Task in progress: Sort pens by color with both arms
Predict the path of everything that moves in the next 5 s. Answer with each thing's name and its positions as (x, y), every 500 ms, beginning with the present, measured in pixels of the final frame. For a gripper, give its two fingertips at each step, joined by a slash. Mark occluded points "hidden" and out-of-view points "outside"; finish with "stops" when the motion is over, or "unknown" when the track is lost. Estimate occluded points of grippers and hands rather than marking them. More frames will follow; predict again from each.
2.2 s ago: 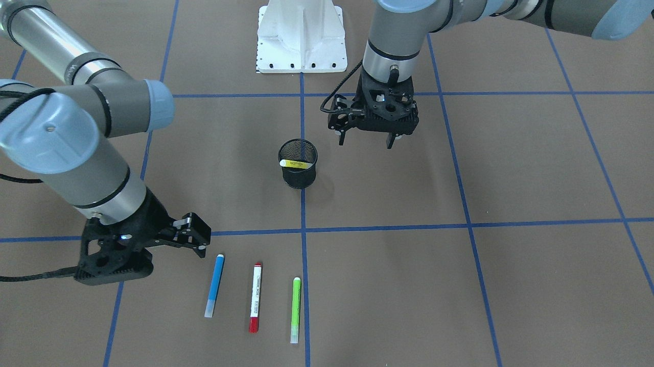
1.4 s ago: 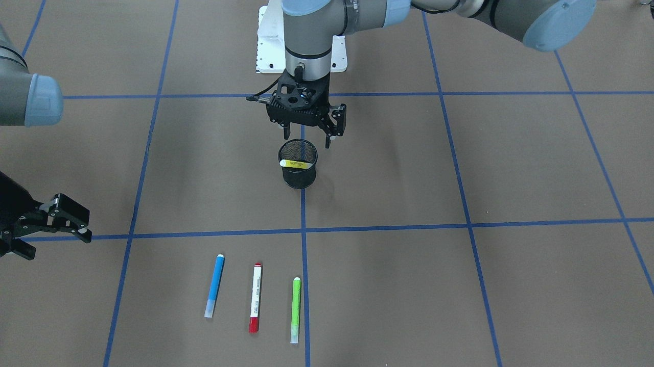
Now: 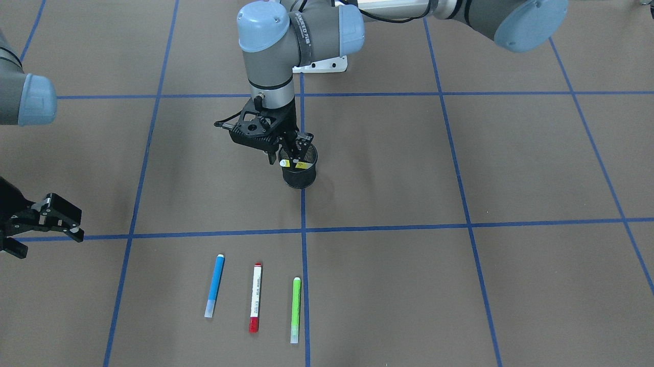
yellow highlighter pen: (296, 164) (296, 164) (296, 163) (292, 159) (286, 149) (280, 140) (275, 145) (270, 157) (272, 176) (307, 229) (342, 281)
robot's left gripper: (293, 167)/(273, 161) (293, 167)/(276, 163) (290, 164)/(276, 160) (286, 162)/(277, 159) (280, 157)/(272, 155) (270, 142)/(263, 139) (271, 131)/(262, 128) (258, 137)/(248, 133) (274, 165)/(264, 161) (304, 223)/(294, 219) (361, 281)/(351, 279)
robot's right gripper: (80, 238)/(28, 253) (79, 239)/(27, 254) (78, 239)/(26, 253) (78, 238)/(26, 252) (79, 236)/(27, 251) (80, 234)/(28, 249) (80, 234)/(27, 249) (64, 234)/(12, 246) (52, 233)/outside stops

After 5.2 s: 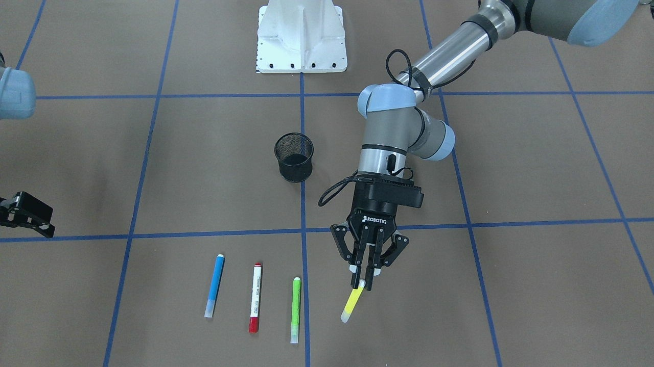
yellow highlighter pen: (354, 299) (341, 287) (328, 276) (321, 264) (321, 256) stops
robot's left gripper: (364, 289)/(354, 287) (350, 305)/(341, 304) (340, 293)/(328, 293) (338, 289)/(322, 287) (336, 274)/(293, 268) (374, 244)/(326, 238) (461, 196)/(408, 187) (590, 186)/(533, 172) outside/(626, 168) outside outside
robot's right gripper: (51, 234)/outside (51, 234)/outside (51, 234)/outside (51, 234)/outside (51, 234)/outside (49, 231)/outside (20, 216)/outside outside outside outside outside

